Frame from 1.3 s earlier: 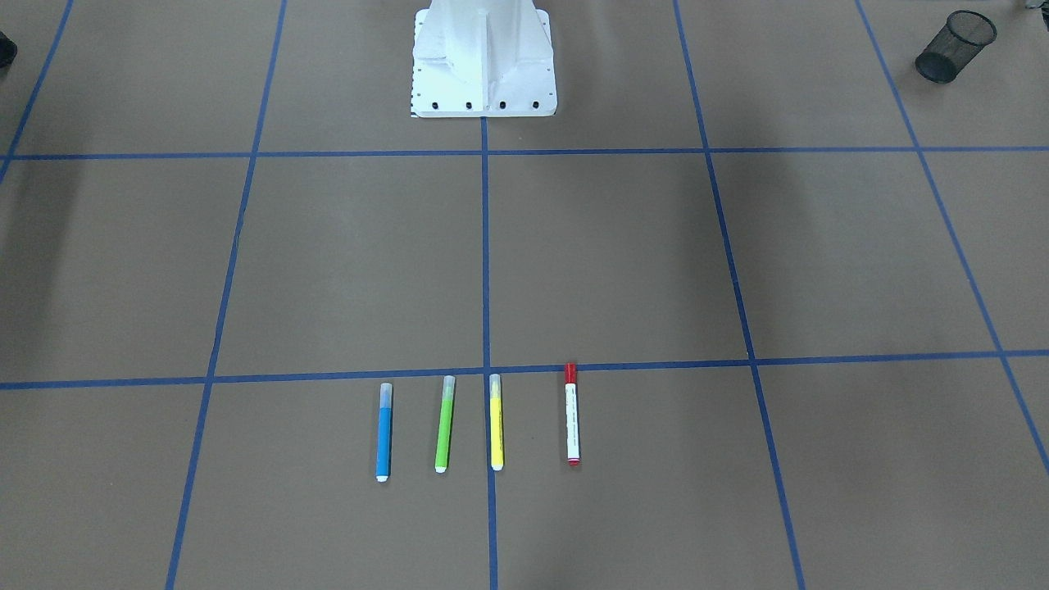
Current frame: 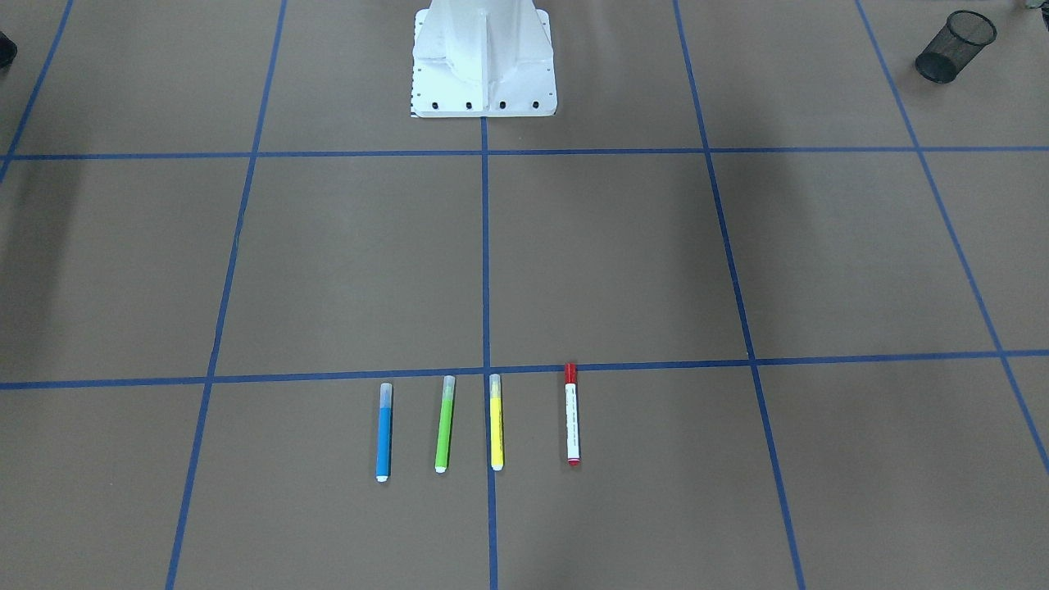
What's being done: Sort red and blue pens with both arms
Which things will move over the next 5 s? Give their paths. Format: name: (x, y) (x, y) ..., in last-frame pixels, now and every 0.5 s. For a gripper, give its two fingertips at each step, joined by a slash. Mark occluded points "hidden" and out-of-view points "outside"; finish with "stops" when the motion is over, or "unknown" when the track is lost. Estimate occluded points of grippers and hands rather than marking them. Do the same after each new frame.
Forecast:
robot's left gripper: outside outside outside outside/(969, 283) (905, 341)/(826, 329) (738, 377)/(665, 368) (642, 386)/(578, 384) (610, 386)/(553, 385) (603, 389)/(554, 388) (593, 387)/(548, 385) (589, 387)/(549, 385)
robot's right gripper: outside outside outside outside outside (7, 311)/outside (120, 356)/(41, 365) (212, 369)/(140, 375) (240, 376)/(169, 382) stops

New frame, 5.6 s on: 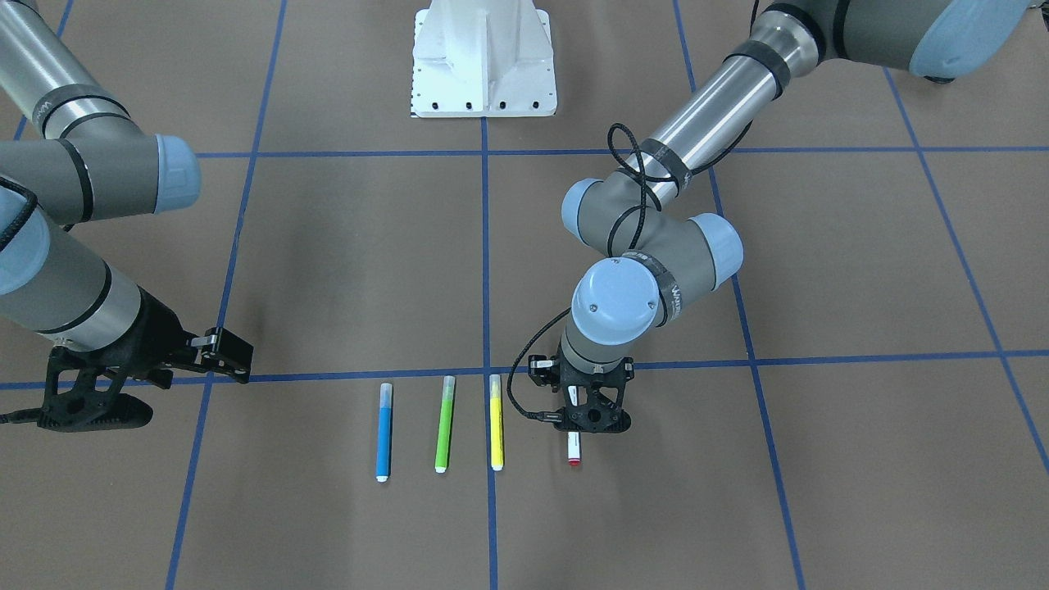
red and white pen: (572, 413) (573, 412) (575, 412) (599, 421) (635, 428) (693, 433) (703, 433) (714, 433) (724, 433) stops
robot's left gripper: (586, 387)/(554, 385) (584, 386)/(558, 385) (575, 384)/(564, 384) (594, 386)/(583, 386) (622, 391)/(610, 392) (684, 396)/(672, 397) (713, 397)/(700, 397) stops
robot's right gripper: (246, 377)/(175, 383) (245, 377)/(174, 383) (246, 377)/(175, 383) (250, 378)/(179, 383) (297, 384)/(225, 388) (377, 390)/(308, 392) (402, 405)/(337, 409) (411, 408)/(352, 412) (410, 408)/(359, 411) (401, 409)/(364, 412) (400, 408)/(367, 410)

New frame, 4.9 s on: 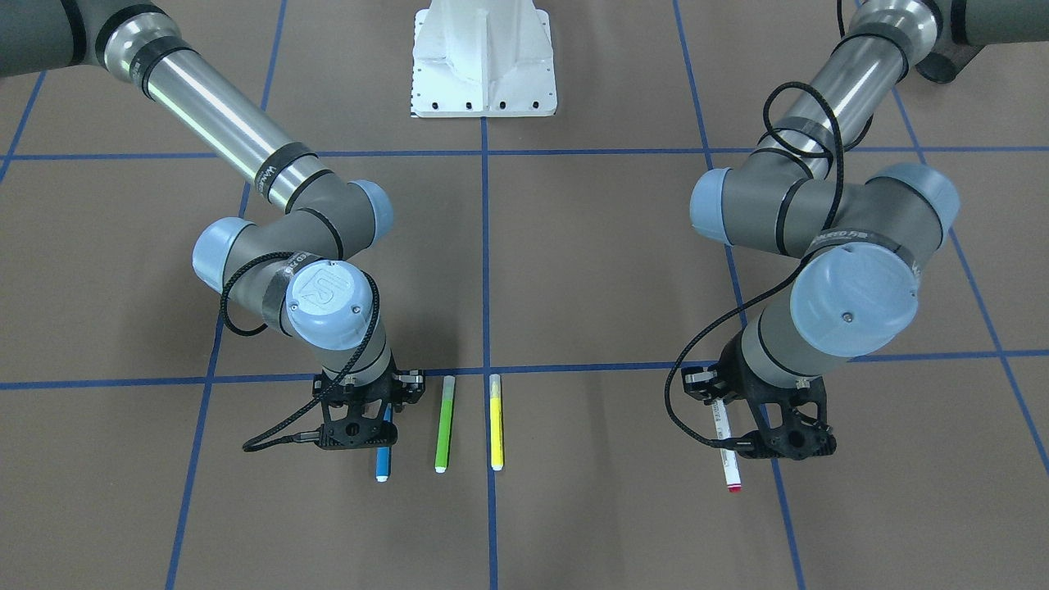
red and white pen: (724, 433) (724, 433) (724, 433) (724, 433) (810, 379) (902, 323) (979, 275) hidden hidden hidden hidden
robot's left gripper: (718, 397)/(706, 397) (718, 397)/(706, 397) (718, 397)/(706, 397) (719, 397)/(707, 397) (769, 376)/(757, 377) (885, 317)/(871, 316) (989, 234)/(974, 233) outside outside outside outside
robot's right gripper: (399, 409)/(366, 411) (401, 406)/(373, 408) (396, 406)/(380, 407) (390, 417)/(378, 418) (286, 399)/(272, 402) (101, 358)/(85, 362) outside outside outside outside outside

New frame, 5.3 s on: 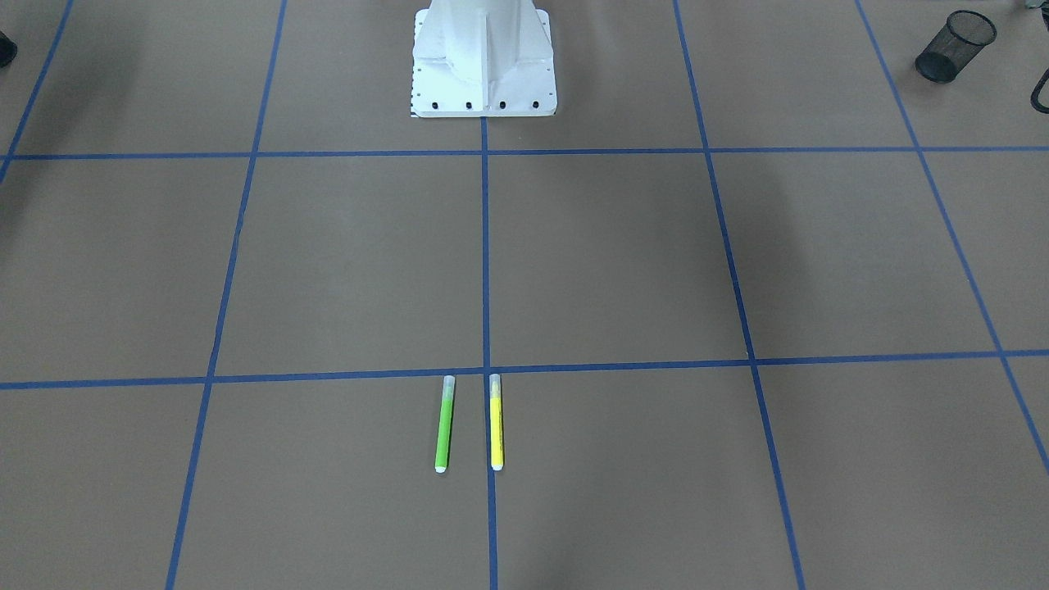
red and white pen: hidden hidden hidden hidden hidden hidden hidden (1038, 5) (1021, 2) (1005, 0) (999, 0)

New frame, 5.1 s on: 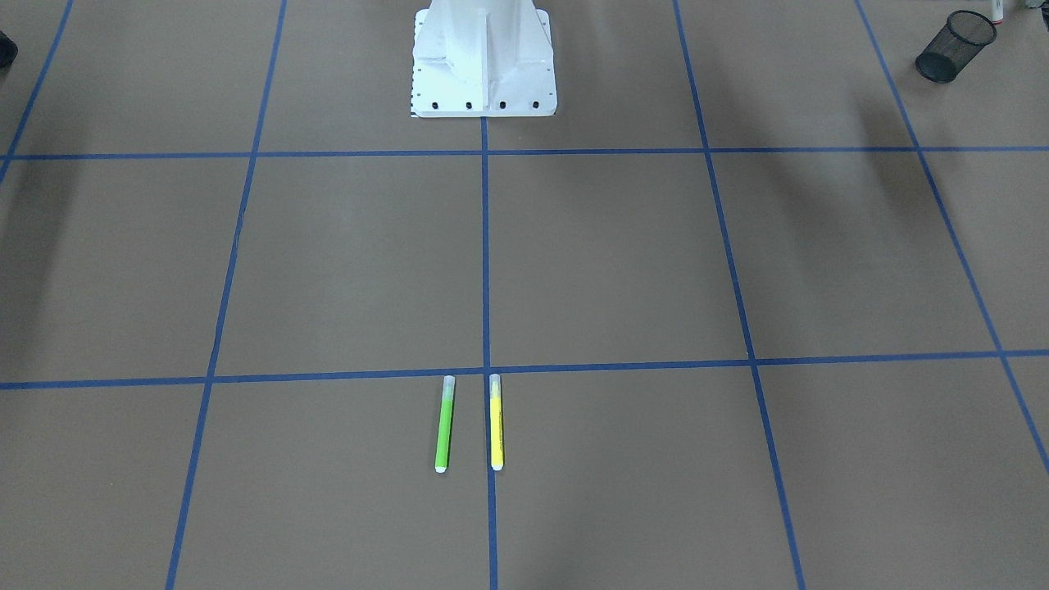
red and white pen: (997, 0) (982, 15) (968, 29) (957, 41) stops

